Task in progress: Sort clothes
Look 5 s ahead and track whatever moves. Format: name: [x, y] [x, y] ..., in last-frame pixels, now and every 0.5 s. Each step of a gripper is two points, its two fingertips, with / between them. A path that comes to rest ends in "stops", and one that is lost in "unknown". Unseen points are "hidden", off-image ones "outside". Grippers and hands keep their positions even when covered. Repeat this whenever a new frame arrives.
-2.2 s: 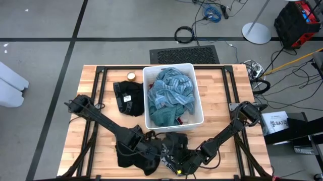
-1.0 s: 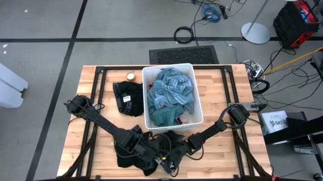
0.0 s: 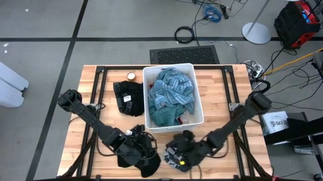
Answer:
gray boxer briefs: [179, 154] [190, 140] [192, 109] [183, 99] [180, 103] [181, 104] stops
robot's left gripper: [156, 141]/[157, 148] [156, 143]/[156, 150] [158, 142]/[159, 150] [158, 141]/[159, 149] [157, 141]/[158, 148] [157, 141]/[158, 148] [157, 141]/[158, 148] [140, 143]/[141, 150] [134, 128]/[136, 133] [132, 108]/[133, 114] [127, 107]/[130, 111]
robot's right gripper: [175, 151]/[175, 151] [186, 146]/[186, 146] [203, 73]/[203, 73] [159, 103]/[159, 103] [159, 111]/[159, 111] [165, 111]/[165, 110] [164, 110]/[165, 103] [179, 113]/[177, 106] [196, 155]/[191, 146] [200, 174]/[197, 163] [202, 177]/[199, 166]

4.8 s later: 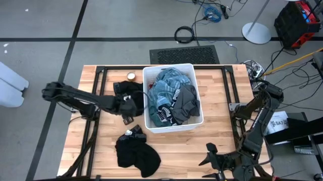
black boxer briefs: [130, 98] [130, 98] [130, 100] [135, 100] [136, 126] [158, 137] [177, 146] [179, 138] [178, 135] [179, 134] [181, 140]
robot's left gripper: [127, 107]/[129, 112] [127, 109]/[130, 113] [131, 116]/[131, 116] [142, 107]/[142, 107] [137, 102]/[137, 102] [162, 131]/[162, 131] [182, 137]/[182, 137] [184, 128]/[184, 128] [187, 122]/[187, 122] [188, 124]/[188, 124] [188, 128]/[188, 128]
robot's right gripper: [202, 177]/[199, 166] [203, 177]/[200, 166] [203, 176]/[200, 165] outside/[206, 171] outside outside outside/[193, 176] [187, 180]/[188, 175] [178, 161]/[180, 157] [172, 144]/[175, 139] [174, 150]/[174, 149]

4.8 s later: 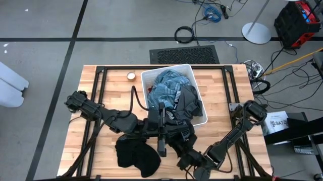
black boxer briefs: [180, 135] [182, 146] [184, 159] [186, 167] [185, 163] [185, 162] [185, 162] [185, 162] [188, 163] [190, 164] [189, 153]
robot's left gripper: [188, 125]/[188, 125] [187, 136]/[187, 136] [191, 158]/[191, 158] [189, 171]/[189, 171] [190, 157]/[190, 157] [186, 158]/[186, 158] [187, 162]/[187, 162] [189, 163]/[189, 164] [181, 161]/[182, 168] [180, 159]/[180, 168] [167, 147]/[169, 156]
robot's right gripper: [170, 142]/[171, 140] [186, 158]/[186, 158] [194, 171]/[194, 171] [194, 162]/[194, 162] [191, 164]/[191, 164] [191, 165]/[191, 161] [187, 163]/[187, 154] [185, 161]/[184, 154] [188, 157]/[188, 157] [194, 157]/[194, 157] [192, 157]/[192, 157]

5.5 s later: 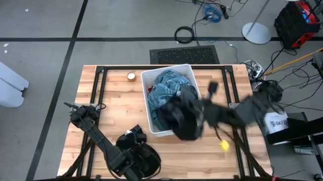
gray boxer briefs: [184, 107] [184, 107] [185, 108] [187, 110] [189, 113] stops
black boxer briefs: [180, 118] [164, 88] [165, 87] [166, 89] stops
white plastic bin: [174, 100] [174, 100] [174, 101] [177, 103] [178, 105] stops
robot's left gripper: [146, 141]/[149, 149] [141, 144]/[144, 152] [139, 145]/[142, 153] [143, 141]/[146, 149] [145, 142]/[148, 150] [145, 143]/[147, 151] [134, 142]/[136, 149] [133, 127]/[135, 134] [117, 130]/[121, 134] [121, 134]/[124, 139] [125, 139]/[128, 144]
robot's right gripper: [180, 104]/[180, 104] [161, 72]/[161, 72] [164, 86]/[164, 86] [168, 92]/[168, 92] [169, 91]/[170, 85] [175, 98]/[175, 91] [191, 144]/[186, 135] outside/[189, 179] outside stops

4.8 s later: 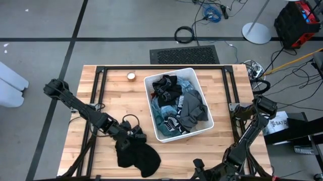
black boxer briefs: [137, 152] [137, 152] [137, 152] [159, 155] [175, 150] [174, 151] [173, 152] [173, 153] [174, 154] [183, 160] [195, 168]
robot's left gripper: [125, 139]/[128, 144] [126, 140]/[127, 144] [137, 146]/[137, 146] [148, 141]/[148, 141] [163, 144]/[163, 144] [170, 149]/[170, 150] [171, 146]/[171, 147] [172, 144]/[172, 144] [171, 142]/[170, 147] [166, 147]/[164, 155] [174, 161]/[172, 168]
robot's right gripper: outside outside outside outside/[194, 179] [187, 178]/[182, 163] [173, 158]/[174, 145] [173, 150]/[176, 138] [170, 148]/[171, 139] [172, 148]/[172, 148] [195, 168]/[195, 168] [209, 174]/[209, 174]

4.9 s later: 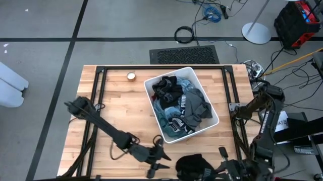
black boxer briefs: [195, 168] [195, 168] [195, 168] [195, 168] [192, 165] [186, 160] [185, 160] [185, 160] [186, 160] [186, 141] [186, 113]
robot's left gripper: [171, 161]/[169, 168] [177, 163]/[176, 170] [179, 166]/[179, 173] [183, 163]/[182, 167] [187, 165]/[187, 165] [189, 162]/[189, 162] [189, 162]/[189, 162] [189, 163]/[189, 163] [180, 153]/[180, 161] [166, 155]/[165, 165] [164, 153]/[163, 163]
robot's right gripper: [209, 176]/[209, 176] [208, 172]/[208, 172] [207, 171]/[207, 171] [206, 170]/[206, 170] [204, 170]/[204, 170] [192, 164]/[192, 162] [184, 163]/[184, 154] [183, 162]/[183, 159] [186, 162]/[186, 162] [191, 160]/[191, 160] [196, 100]/[196, 100]

